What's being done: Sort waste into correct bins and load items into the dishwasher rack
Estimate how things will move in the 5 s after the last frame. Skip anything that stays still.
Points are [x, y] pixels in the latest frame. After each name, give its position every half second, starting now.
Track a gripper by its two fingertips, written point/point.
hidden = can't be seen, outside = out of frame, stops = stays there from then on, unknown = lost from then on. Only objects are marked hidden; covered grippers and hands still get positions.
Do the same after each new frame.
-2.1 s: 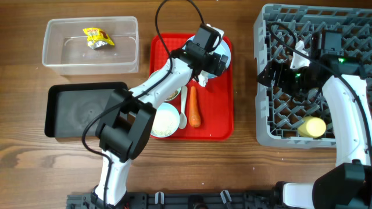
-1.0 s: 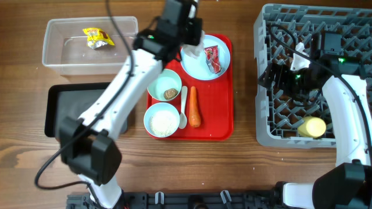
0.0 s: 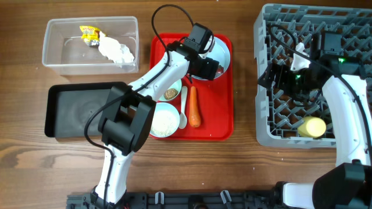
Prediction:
red snack wrapper: [214, 64] [218, 59] hidden hidden [144, 8] [134, 20] [124, 32] [120, 37] stops
green bowl: [164, 85] [164, 85] [164, 85] [164, 85] [164, 85] [164, 85] [164, 85] [142, 86] [106, 88] [110, 91] [128, 73]
round brown food scrap: [170, 94] [170, 94] [170, 94] [170, 94] [170, 94] hidden hidden hidden [105, 90] hidden [83, 110]
robot's left gripper: [194, 65]/[215, 72] [203, 70]/[203, 70] [199, 49]/[221, 60] [214, 63]/[214, 64] [140, 17]/[140, 17] [127, 42]/[155, 46] [174, 92]/[188, 96] [182, 89]/[182, 89] [117, 75]/[117, 75] [86, 81]/[86, 81] [122, 67]/[122, 67]

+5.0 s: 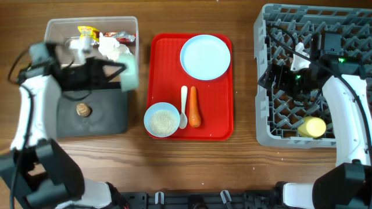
green bowl: [128, 73] [143, 73] [158, 74] [164, 74] stops
light blue bowl: [162, 120] [162, 120] [162, 120] [162, 120] [149, 112] [126, 96] [114, 89] [102, 83] [124, 83] [156, 98] [163, 105]
white rice: [163, 123] [163, 123] [163, 123] [163, 124] [163, 124] hidden hidden [105, 106] stops
robot's left gripper: [122, 67]/[122, 67] [178, 78]/[178, 78] [164, 82]/[182, 88] [174, 123]/[185, 126] [177, 124]/[177, 124] [114, 85]/[114, 85] [107, 80]/[107, 80] [91, 73]/[91, 73] [104, 74]/[104, 74] [175, 103]/[175, 103] [172, 110]/[183, 115]

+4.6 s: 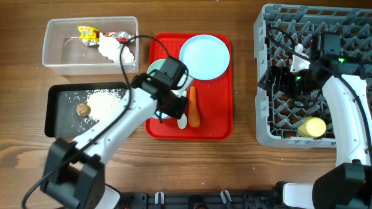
green bowl: [164, 74] [164, 74] [164, 74] [164, 74] [164, 74] [164, 74] [164, 74] [164, 74] [164, 74] [166, 74] [209, 56]
orange carrot: [194, 108] [194, 108] [194, 108] [197, 110] [158, 87] [97, 102] [77, 117] stops
robot's left gripper: [178, 108]/[178, 108] [168, 100]/[184, 105] [188, 101]/[204, 104] [200, 114]/[206, 115] [179, 90]/[184, 90] [87, 108]/[92, 105] [73, 133]/[92, 117] [101, 92]/[129, 80] [111, 93]/[142, 84] stops
robot's right gripper: [259, 85]/[285, 93] [250, 84]/[274, 90] [245, 84]/[271, 90] [245, 82]/[271, 88] [245, 82]/[271, 87] [245, 82]/[271, 88] [245, 82]/[271, 88] [194, 61]/[218, 58] [175, 69]/[187, 71] [180, 74]/[182, 75] [222, 49]/[223, 49]

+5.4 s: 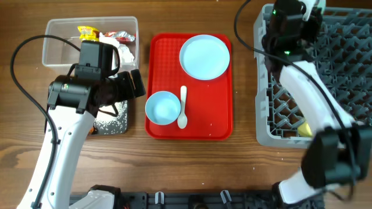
green bowl: [314, 8] [307, 27] [292, 31] [283, 36] [279, 36] stops
light blue bowl: [163, 108] [163, 108] [163, 108] [163, 108] [163, 108] [163, 108] [205, 93] [257, 74] [309, 56] [298, 62] hidden
robot's right gripper: [321, 10]/[321, 10] [313, 23]/[313, 23] [296, 25]/[304, 22] [271, 29]/[289, 21] [221, 38]/[246, 28] [175, 93]/[192, 94] [175, 104]/[183, 105] [201, 73]/[201, 73] [317, 56]/[317, 56] [304, 62]/[304, 62] [267, 74]/[290, 61]

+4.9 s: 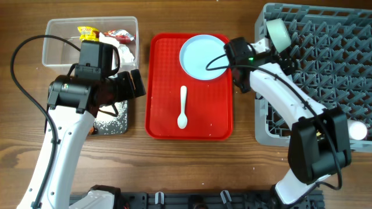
light blue plate: [205, 57] [205, 57] [197, 62] [190, 66] [223, 33] hidden [333, 33] [317, 41] [314, 42] stops
white plastic spoon: [183, 109] [183, 109] [183, 112] [182, 115] [182, 117] [182, 117] [182, 117] [182, 117] [174, 116] [164, 115] [157, 114]
robot's right gripper: [273, 74]/[295, 63] [236, 47]/[270, 45] [207, 72]/[221, 78] [213, 75]/[213, 75] [273, 29]/[274, 29] outside [345, 29]/[345, 29] [290, 20]/[326, 18] [168, 120]/[189, 121] [178, 110]/[178, 110] [150, 101]/[164, 106]

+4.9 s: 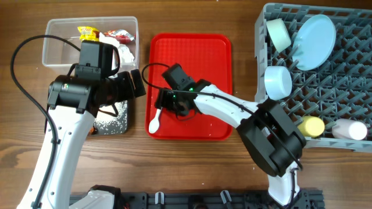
white plastic spoon: [158, 114] [166, 103] [232, 60] [308, 102] [320, 115] stops
robot's left gripper: [111, 93]/[142, 84] [111, 93]/[142, 84] [111, 93]/[142, 84] [111, 93]/[142, 84] [111, 93]/[142, 84] [111, 93]/[142, 84] [111, 93]/[142, 84] [111, 93]/[142, 84] [90, 90]/[121, 84] [104, 107]/[132, 109] [103, 110]/[131, 111]
robot's right gripper: [155, 104]/[170, 109] [150, 108]/[151, 108] [211, 57]/[212, 58] [338, 104]/[338, 105] [343, 52]/[364, 69] [296, 63]/[321, 69] [269, 103]/[297, 105] [266, 105]/[294, 107] stops

